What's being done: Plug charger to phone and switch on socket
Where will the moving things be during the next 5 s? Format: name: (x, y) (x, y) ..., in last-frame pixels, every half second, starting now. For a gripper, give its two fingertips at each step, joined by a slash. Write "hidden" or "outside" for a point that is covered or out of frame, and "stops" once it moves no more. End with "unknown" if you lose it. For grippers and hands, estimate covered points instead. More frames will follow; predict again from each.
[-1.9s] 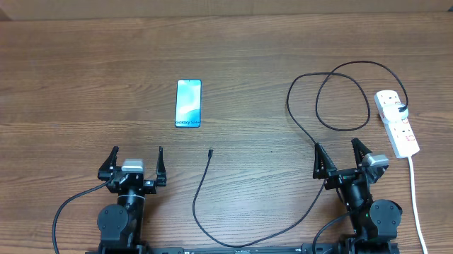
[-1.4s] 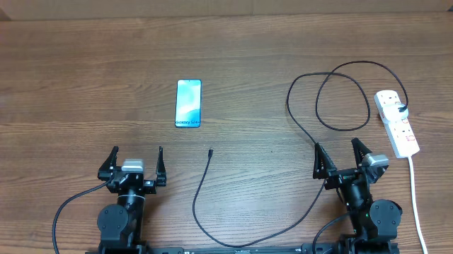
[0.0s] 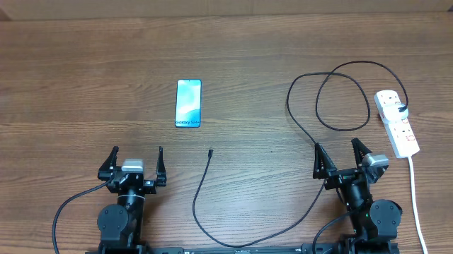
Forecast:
robot's left gripper: (118, 148)/(158, 150) (118, 148)/(158, 150) (118, 148)/(158, 150) (118, 148)/(158, 150) (118, 148)/(158, 150) (118, 148)/(158, 150) (118, 148)/(158, 150) (118, 148)/(158, 150) (127, 151)/(165, 155) (122, 131)/(164, 133) (148, 99)/(178, 92)

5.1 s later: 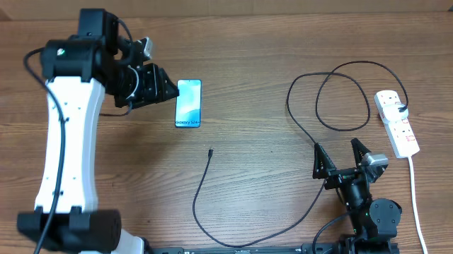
smartphone with blue screen: (188, 103) (188, 103) (188, 103) (188, 103) (189, 103) (190, 103) (190, 103) (190, 103) (190, 108) (187, 128) (187, 128)
robot's left gripper: (162, 98)/(174, 94) (184, 105)/(184, 105) (165, 116)/(197, 110) (172, 105)/(201, 102) (177, 105)/(207, 103) (175, 108)/(205, 108) (177, 121)/(202, 119) (175, 111)/(205, 108) (179, 110)/(201, 108) (175, 131)/(200, 129) (171, 132)/(202, 130)

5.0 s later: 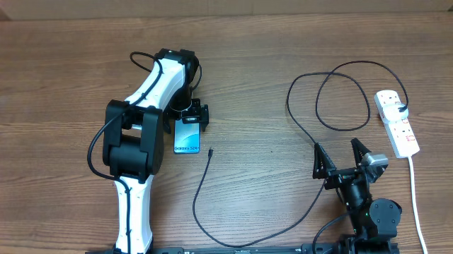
robot's left gripper: (171, 132)/(202, 130) (173, 133)/(203, 130) (174, 132)/(204, 129) (168, 115)/(201, 112) (172, 118)/(207, 115) (170, 126)/(201, 122) (171, 129)/(203, 126) stops

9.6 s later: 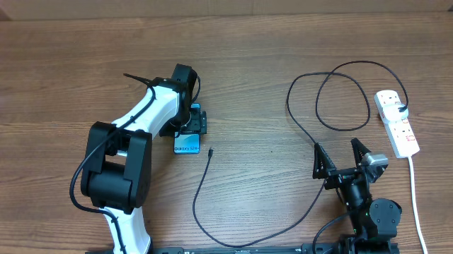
smartphone with blue screen: (187, 128) (187, 128) (187, 128) (187, 128) (187, 128) (187, 128) (188, 128) (196, 128) (209, 126) (211, 119) (211, 119)
robot's left gripper: (174, 133)/(201, 132) (174, 133)/(201, 132) (175, 133)/(201, 131) (176, 130)/(198, 129) (176, 130)/(198, 129) (176, 130)/(197, 128) (177, 130)/(198, 127) (187, 131)/(207, 127) (201, 130)/(217, 122) (205, 125)/(217, 115) (205, 124)/(217, 114)

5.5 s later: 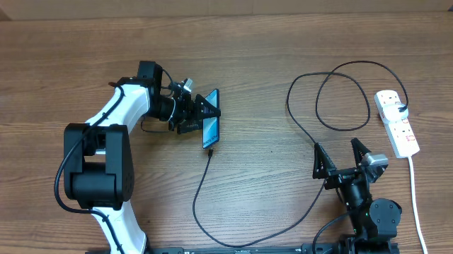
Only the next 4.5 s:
smartphone with blue screen: (211, 119) (211, 119) (211, 119) (211, 119) (211, 119) (211, 119) (210, 118) (211, 115) (214, 104) (207, 98)
robot's left gripper: (205, 124)/(217, 114) (205, 123)/(217, 114) (205, 124)/(217, 114) (205, 124)/(217, 114) (206, 123)/(218, 114) (206, 124)/(218, 114) (206, 123)/(218, 114) (204, 123)/(217, 113) (212, 109)/(218, 98) (214, 92)/(214, 87)
robot's right gripper: (319, 145)/(353, 140) (319, 145)/(352, 140) (319, 145)/(353, 140) (308, 152)/(330, 148) (305, 101)/(325, 109) (218, 124)/(237, 123) (203, 126)/(220, 125) (212, 125)/(213, 125) (224, 105)/(224, 105) (210, 107)/(210, 107)

